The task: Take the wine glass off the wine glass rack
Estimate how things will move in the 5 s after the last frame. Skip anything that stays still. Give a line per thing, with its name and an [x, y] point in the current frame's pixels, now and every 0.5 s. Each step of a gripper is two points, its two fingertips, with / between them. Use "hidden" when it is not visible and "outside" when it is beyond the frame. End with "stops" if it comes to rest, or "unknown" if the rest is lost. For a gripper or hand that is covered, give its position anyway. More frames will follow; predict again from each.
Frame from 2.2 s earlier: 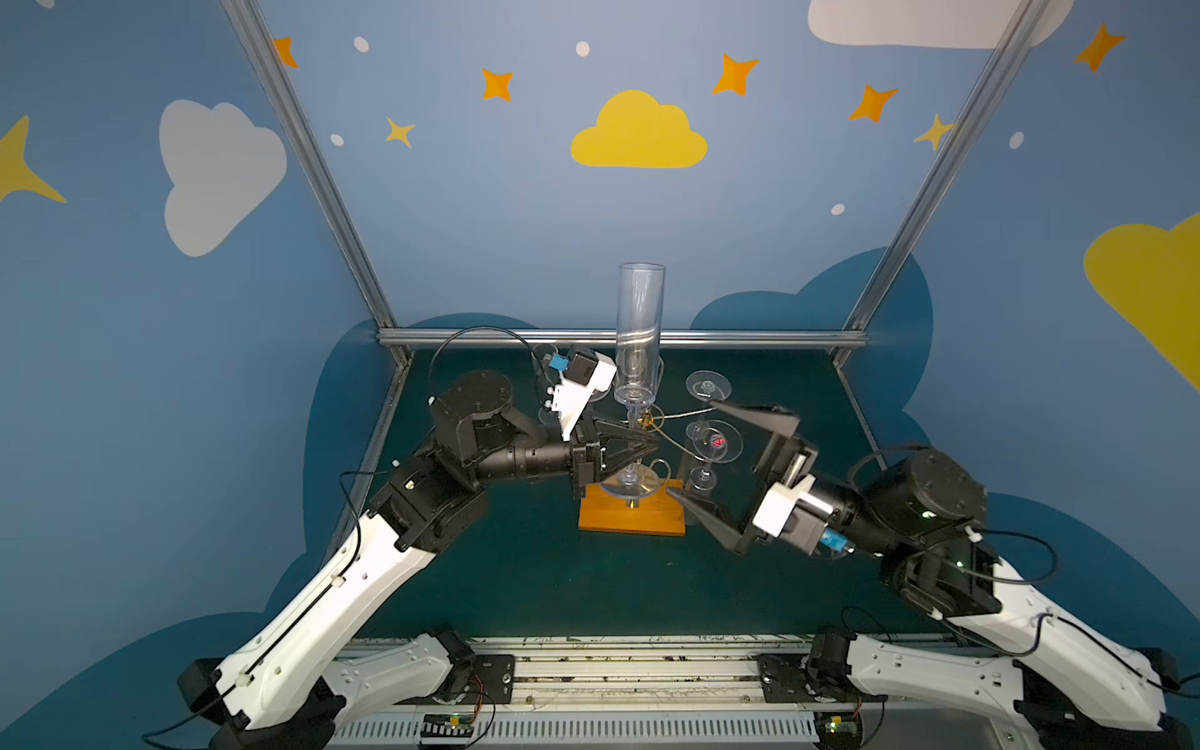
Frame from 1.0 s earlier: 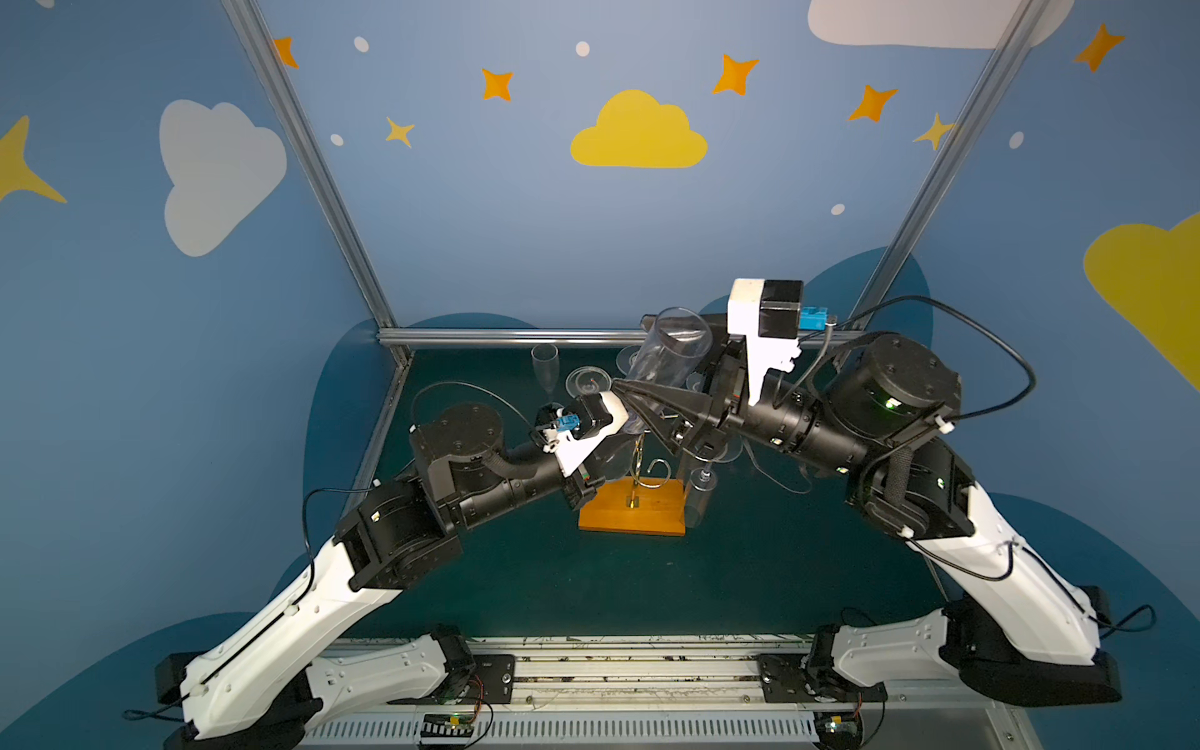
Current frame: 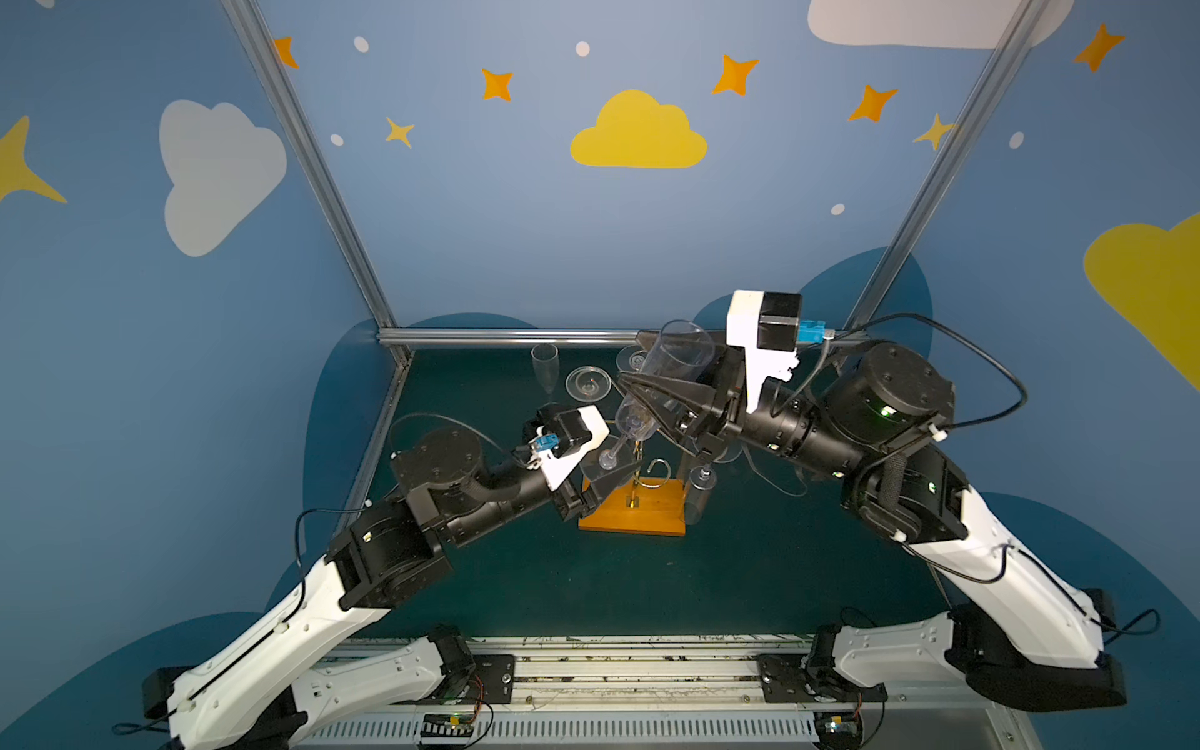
clear straight-sided champagne flute: [654, 396] [718, 369] [779, 315] [778, 327] [743, 364] [725, 372] [721, 374] stops
left gripper: [604, 420]/[643, 459] [532, 434]/[570, 484] [499, 447]/[541, 488] [501, 437]/[548, 473] [503, 421]/[556, 450] [504, 418]/[561, 444] [504, 418]/[561, 444] [504, 418]/[561, 444] [503, 420]/[558, 446] [499, 423]/[553, 449] [506, 412]/[559, 435]
right gripper: [619, 375]/[637, 336] [686, 344]/[715, 305] [749, 286]/[787, 259] [764, 290]/[796, 278] [736, 330]/[763, 324] [721, 347]/[748, 339] [712, 353]/[750, 343] [703, 360]/[751, 347] [710, 363]/[765, 348] [737, 361]/[792, 345] [763, 375]/[816, 354]

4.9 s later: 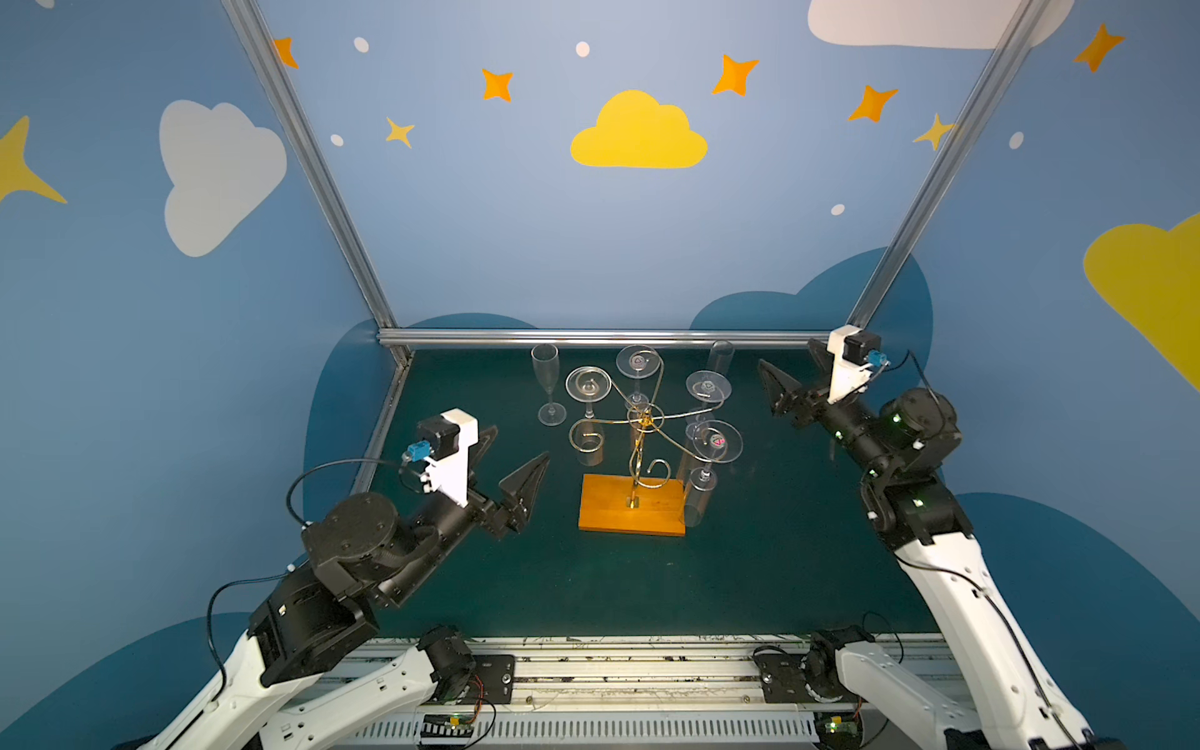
clear tapered champagne flute: [589, 416] [589, 416] [589, 416] [589, 416] [589, 416] [590, 416] [593, 414] [588, 405] [585, 396] [581, 386] [600, 390]
left gripper: [497, 426]/[549, 452] [540, 386]/[563, 397] [561, 370]/[573, 377] [568, 370]/[577, 377] [570, 373]/[578, 379] [572, 377]/[577, 381] [572, 378]/[575, 382] [570, 375]/[573, 379] [568, 368]/[572, 372] [566, 360]/[570, 366] [591, 362]/[594, 367]
right gripper: [757, 360]/[812, 343] [784, 415]/[838, 388] [789, 435]/[841, 409] [788, 439]/[838, 416] [787, 441]/[836, 418] stops

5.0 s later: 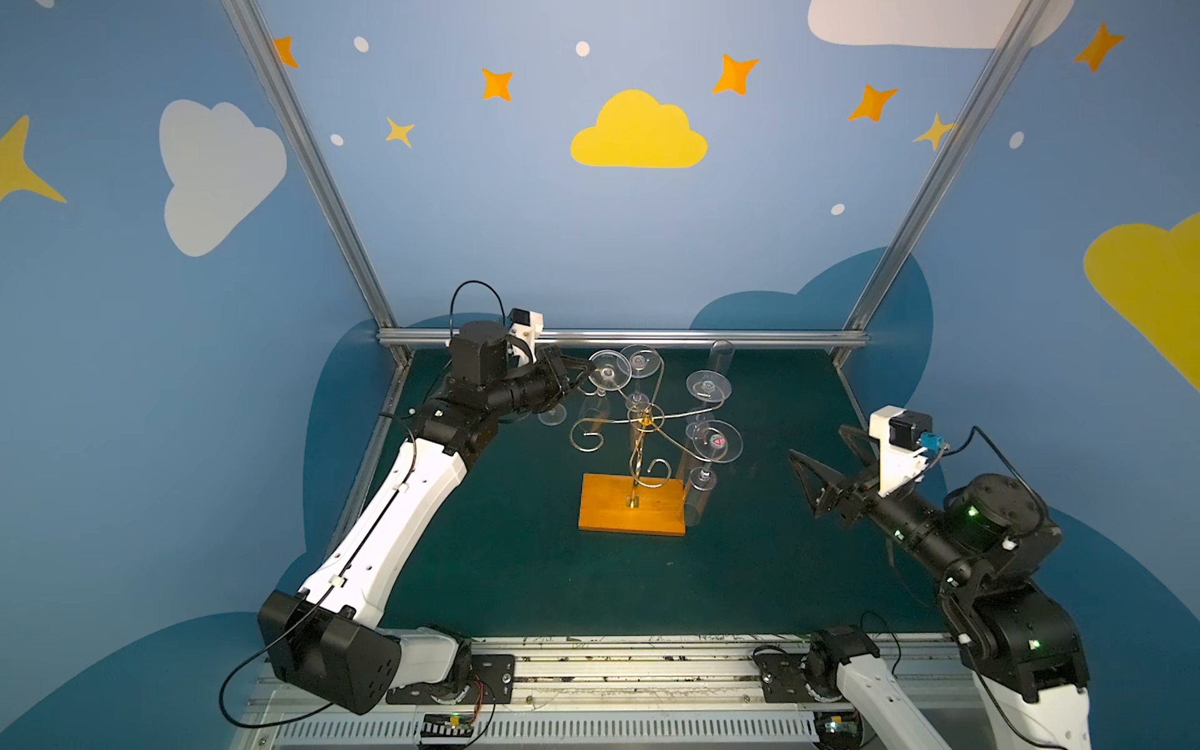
clear tapered champagne flute: [600, 390] [594, 411] [566, 421] [539, 414] [514, 403] [551, 377] [617, 324] [646, 334] [667, 337] [675, 337] [677, 337]
left gripper: [591, 362]/[594, 367] [581, 382]/[585, 388] [555, 399]/[559, 405] [537, 398]/[540, 404] [529, 392]/[532, 397] [581, 399]/[587, 405] [660, 381]/[669, 382] [669, 399]/[679, 404] [679, 412]/[687, 417] stops
right gripper: [787, 450]/[838, 426] [784, 452]/[834, 429] [785, 452]/[834, 430] [783, 452]/[831, 429] [778, 442]/[823, 416] [771, 416]/[812, 390] [776, 364]/[810, 351] [727, 365]/[744, 349] [689, 377]/[699, 361] [673, 386]/[680, 374] [666, 388]/[669, 381]

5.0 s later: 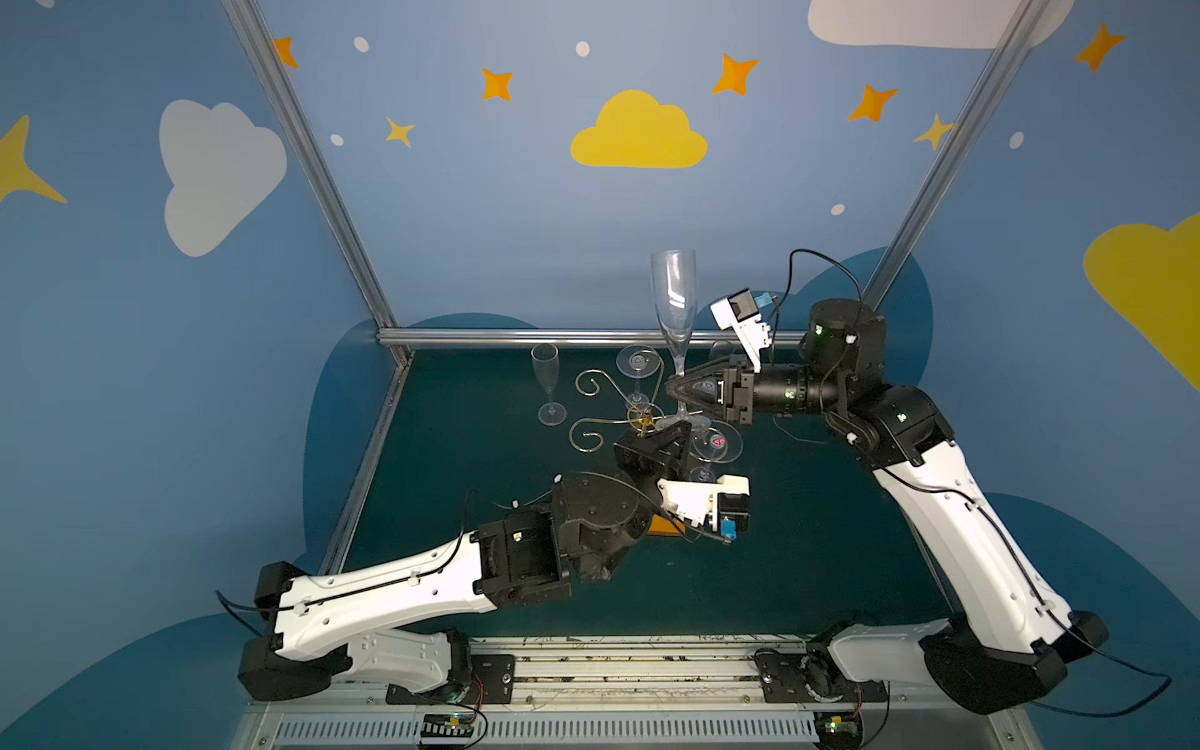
clear tapered champagne flute: [677, 337] [677, 337] [684, 337] [719, 337] [718, 347] [706, 358] [682, 374] [671, 381] [660, 388] [600, 395] [516, 412]
left gripper: [684, 418]/[692, 424] [673, 412]/[694, 412] [624, 403]/[668, 388] [621, 357]/[672, 396] [647, 359]/[689, 399] [665, 358]/[702, 391] [683, 328]/[717, 357] [686, 330]/[715, 345] [683, 333]/[711, 346] [617, 351]/[645, 363] [514, 381]/[551, 388]
right gripper: [666, 388]/[669, 381] [666, 386]/[669, 379] [671, 382]/[675, 375] [693, 382]/[696, 377] [692, 392]/[696, 385] [682, 403]/[686, 395] [662, 419]/[666, 413] [655, 425]/[659, 418] [660, 438]/[675, 393] [679, 439]/[706, 382] [698, 450]/[727, 392]

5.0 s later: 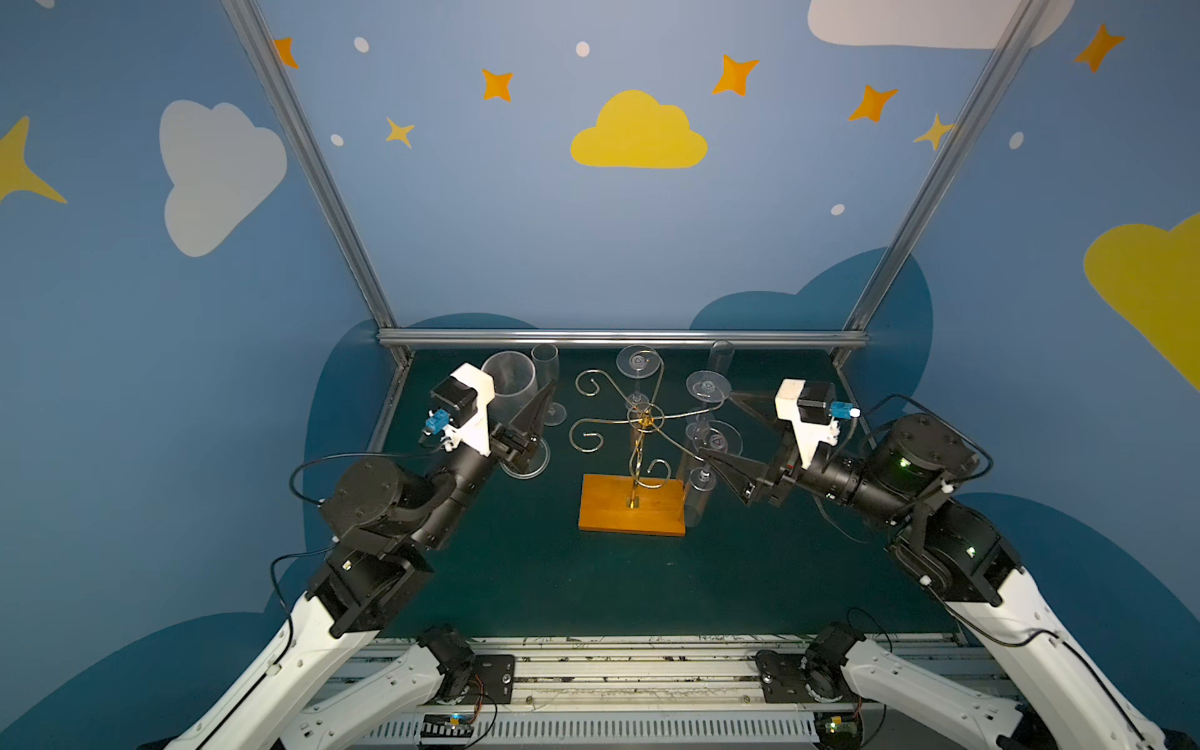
clear tapered champagne flute: [516, 412] [505, 405] [519, 402] [534, 412] [541, 417] stops
left gripper: [514, 381]/[551, 388] [490, 381]/[525, 388] [507, 376]/[536, 379] [522, 390]/[550, 392] [528, 398]/[556, 400] [531, 403]/[563, 405] [518, 403]/[576, 411] [510, 398]/[576, 411] [486, 390]/[562, 405] [458, 414]/[526, 418] [474, 439]/[531, 443]
right gripper: [698, 450]/[727, 392] [732, 450]/[776, 403] [742, 436]/[796, 399] [744, 424]/[808, 396] [743, 420]/[809, 394] [746, 420]/[812, 396] [749, 422]/[814, 398] [756, 423]/[819, 401] [774, 415]/[834, 401] [757, 424]/[777, 418] [741, 433]/[748, 426]

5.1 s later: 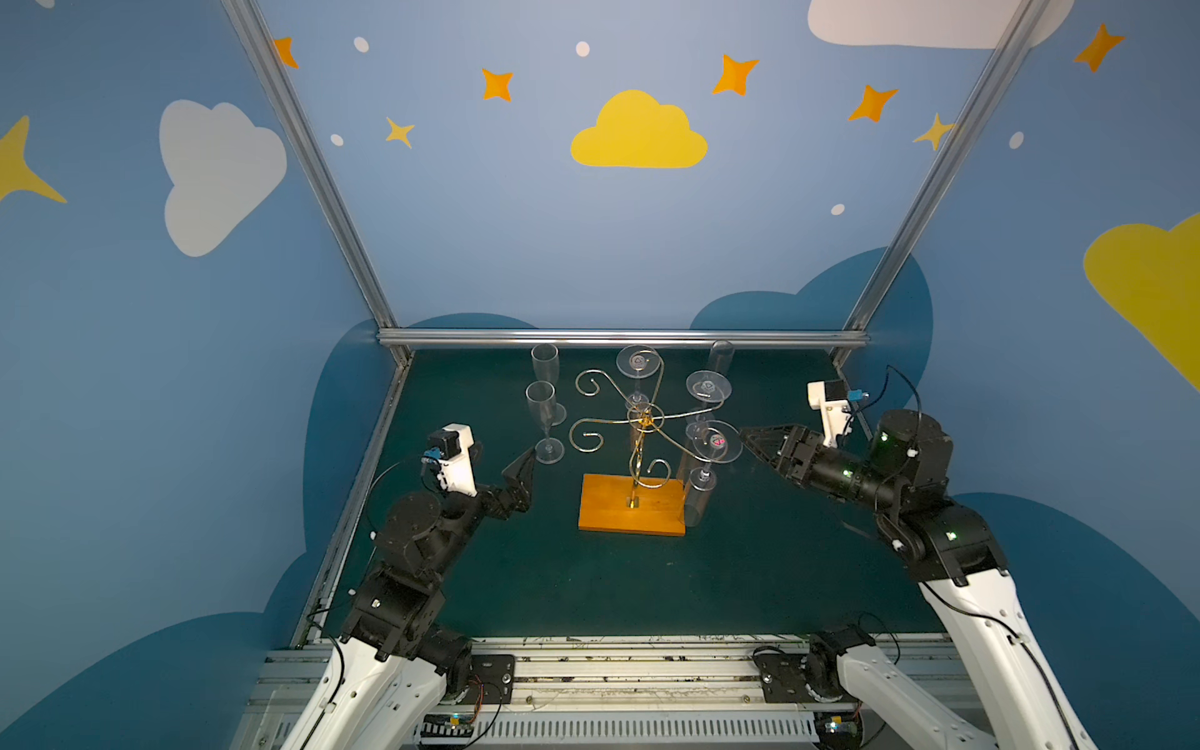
clear flute with sticker on its foot: [707, 471] [707, 471] [707, 471] [714, 458] [714, 463] [711, 464] [703, 445] [723, 426] [780, 385] [770, 358] [684, 367]
left gripper: [480, 444]/[534, 448] [484, 446]/[536, 450] [486, 448]/[538, 452] [485, 448]/[538, 452] [484, 448]/[534, 450] [482, 448]/[534, 450] [481, 448]/[532, 450] [474, 450]/[526, 450] [469, 441]/[520, 444] [494, 413]/[541, 428] [581, 409]/[604, 439]
right gripper: [739, 435]/[744, 427] [731, 437]/[737, 429] [724, 435]/[727, 427] [731, 431]/[737, 424] [733, 429]/[737, 424] [734, 429]/[738, 423] [725, 409]/[729, 403] [744, 394]/[748, 388] [783, 387]/[789, 381] [753, 407]/[758, 400] [682, 484]/[686, 476]

